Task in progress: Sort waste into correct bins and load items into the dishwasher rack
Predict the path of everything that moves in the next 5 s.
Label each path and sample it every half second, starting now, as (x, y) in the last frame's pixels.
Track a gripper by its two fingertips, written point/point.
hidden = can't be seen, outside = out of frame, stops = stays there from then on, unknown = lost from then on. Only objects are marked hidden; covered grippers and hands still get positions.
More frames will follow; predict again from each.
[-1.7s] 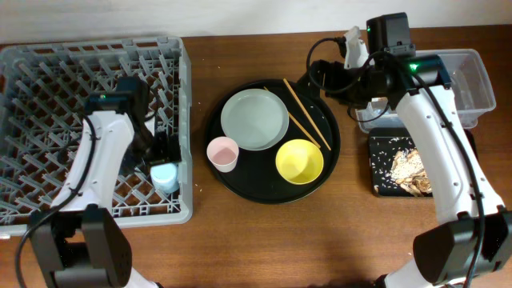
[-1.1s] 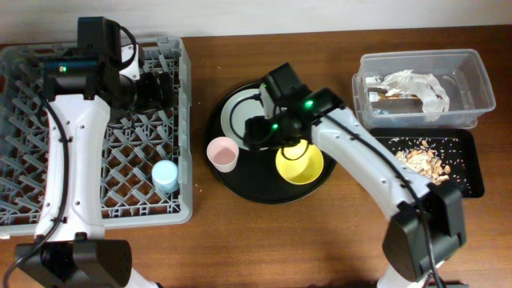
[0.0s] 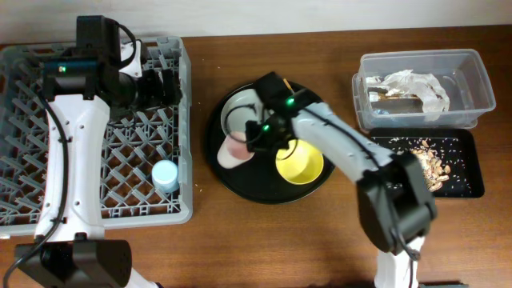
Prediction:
pink cup: (235, 150) (240, 90) (236, 70) (233, 65) (208, 73) (195, 70) (198, 90) (191, 82) (204, 55) (190, 64) (188, 65)
robot's left gripper: (142, 105)/(181, 94) (202, 79)/(215, 71) (213, 71)/(209, 67) (213, 71)/(209, 68) (212, 70)/(210, 69) (208, 69)/(207, 68) (208, 70)/(208, 68) (195, 66)/(191, 62) (197, 68)/(191, 62) (205, 70)/(199, 64) (205, 70)/(199, 64)
robot's right gripper: (250, 148)/(251, 148) (261, 82)/(261, 82) (251, 67)/(251, 67) (250, 61)/(250, 61) (216, 74)/(216, 74) (209, 68)/(209, 68) (202, 75)/(204, 71) (204, 72)/(204, 72) (219, 48)/(219, 48) (199, 61)/(199, 61) (199, 63)/(199, 63)

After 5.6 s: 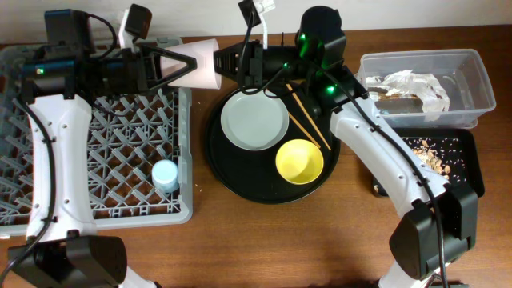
pink cup: (192, 64) (190, 71) (189, 77) (191, 81) (181, 88) (153, 103) (146, 114) (149, 125) (157, 128) (162, 131) (162, 131)
robot's left gripper: (200, 68)/(194, 62) (200, 68)/(194, 62) (199, 68)/(195, 64) (198, 68)/(194, 64) (189, 68)/(190, 63) (137, 87)/(159, 82) (145, 106)/(168, 102) (135, 110)/(159, 106) (143, 110)/(169, 107) (139, 111)/(176, 107) (139, 96)/(178, 90)
robot's right gripper: (204, 63)/(205, 62) (200, 70)/(200, 70) (199, 71)/(199, 71) (204, 69)/(206, 66) (249, 44)/(251, 44) (266, 71)/(272, 75) (275, 87)/(286, 91) (276, 87)/(287, 91) (276, 88)/(287, 92) (276, 89)/(287, 93) (290, 108)/(302, 113)

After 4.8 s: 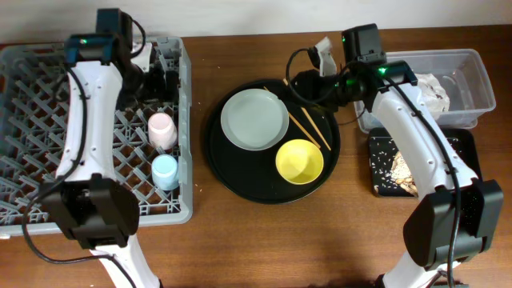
yellow bowl: (299, 162) (299, 162) (299, 162) (299, 162) (294, 162) (281, 162) (281, 164) (279, 165) (278, 167) (257, 150) (204, 105)
robot's left gripper: (139, 103)/(178, 97) (155, 91)/(197, 89) (190, 88)/(230, 92) (199, 100)/(238, 102) (200, 98)/(238, 100) (200, 97)/(239, 99) (222, 122)/(257, 125) (247, 157)/(268, 158) (251, 169)/(259, 168) (257, 165)/(257, 165) (151, 61)/(151, 61)
robot's right gripper: (281, 96)/(293, 100) (321, 133)/(341, 138) (326, 153)/(346, 157) (323, 160)/(336, 164) (306, 167)/(316, 169) (293, 176)/(302, 178) (329, 126)/(353, 133) (334, 129)/(359, 137) (334, 132)/(360, 140) (336, 132)/(362, 140) (335, 128)/(361, 135)

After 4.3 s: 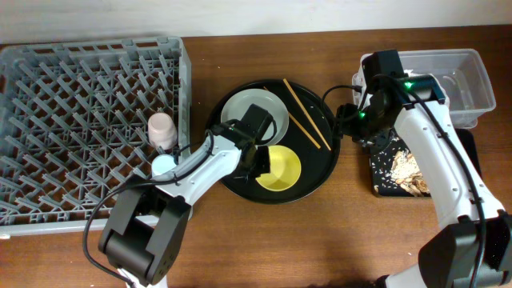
yellow bowl: (278, 168) (225, 123) (172, 78) (138, 55) (136, 62) (141, 63) (149, 66) (156, 73) (161, 78) stops
robot's left gripper: (256, 170)/(256, 170) (210, 82)/(210, 82) (118, 35)/(118, 35) (121, 47)/(121, 47) (124, 56)/(124, 56) (133, 55)/(133, 55) (144, 58)/(148, 62) (148, 47)/(165, 62) (173, 48)/(195, 67) (211, 98)/(243, 109) (216, 112)/(240, 109)
robot's right gripper: (335, 132)/(360, 140) (336, 131)/(362, 139) (335, 125)/(360, 132) stops

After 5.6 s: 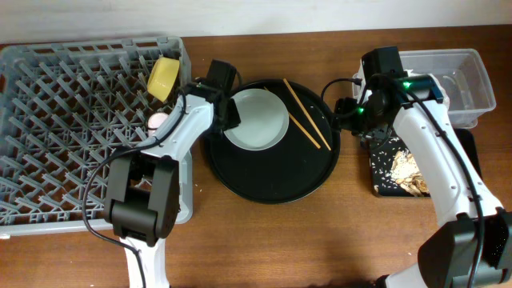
pale grey plate: (254, 119) (254, 119) (258, 121) (219, 95) (139, 71) (103, 66) (102, 64) (104, 66) (110, 74) (116, 82) (120, 87)
robot's left gripper: (216, 125)/(230, 121) (219, 134)/(226, 132) (226, 130)/(226, 130) (193, 78)/(193, 78) (95, 63)/(95, 63) (70, 58)/(70, 58) (79, 62)/(79, 62) (77, 66)/(77, 66) (86, 72)/(86, 72) (81, 70)/(112, 76) (100, 58)/(141, 61)

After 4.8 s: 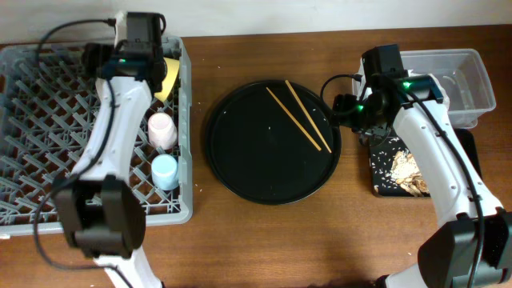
wooden chopstick: (309, 116) (309, 116) (309, 116) (309, 116) (309, 116) (300, 123) stops
robot's left gripper: (85, 59)/(122, 64) (145, 88)/(188, 90) (161, 92)/(203, 90) (158, 95)/(199, 93) (158, 95)/(199, 93) (160, 93)/(201, 90) (218, 94)/(253, 87) (266, 103)/(299, 101) (266, 121)/(294, 119) (277, 122)/(294, 122) (262, 125)/(280, 128)
robot's right gripper: (332, 119)/(360, 127) (324, 116)/(360, 120) (312, 84)/(345, 81) (299, 108)/(314, 102) (295, 114)/(307, 110) (278, 132)/(291, 128) (380, 58)/(398, 64) (385, 77)/(404, 85) (367, 80)/(389, 85) (367, 81)/(389, 86) (348, 85)/(370, 88)

